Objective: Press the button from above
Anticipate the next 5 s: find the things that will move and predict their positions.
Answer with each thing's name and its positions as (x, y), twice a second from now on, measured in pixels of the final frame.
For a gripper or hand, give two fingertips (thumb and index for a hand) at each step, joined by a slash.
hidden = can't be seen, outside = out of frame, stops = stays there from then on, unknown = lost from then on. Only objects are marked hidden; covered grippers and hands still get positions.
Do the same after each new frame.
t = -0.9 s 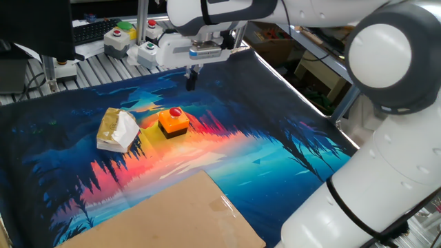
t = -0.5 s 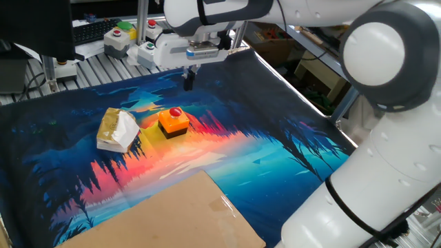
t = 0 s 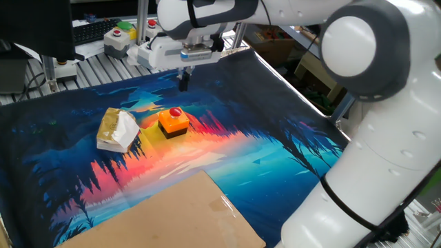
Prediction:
gripper: (183, 90)/(183, 90) (182, 98)/(182, 98) (182, 101)/(182, 101) (183, 103)/(183, 103) (183, 105)/(183, 105) (178, 108)/(178, 108) (178, 108)/(178, 108) (179, 109)/(179, 109) (180, 113)/(180, 113) stops

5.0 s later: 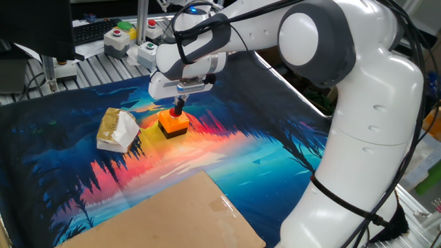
human hand: outside outside outside outside (72, 12)/(75, 16) (82, 21)/(89, 24) (91, 27)/(100, 27) (93, 29)/(101, 29) (94, 28)/(102, 28) (99, 28)/(108, 27) (96, 23)/(103, 24)
gripper: (178, 114)/(178, 114) (175, 113)/(175, 113) (174, 111)/(174, 111) (175, 110)/(175, 110) (176, 110)/(176, 110) (179, 99)/(179, 99) (184, 85)/(184, 85) (187, 76)/(187, 76) stops

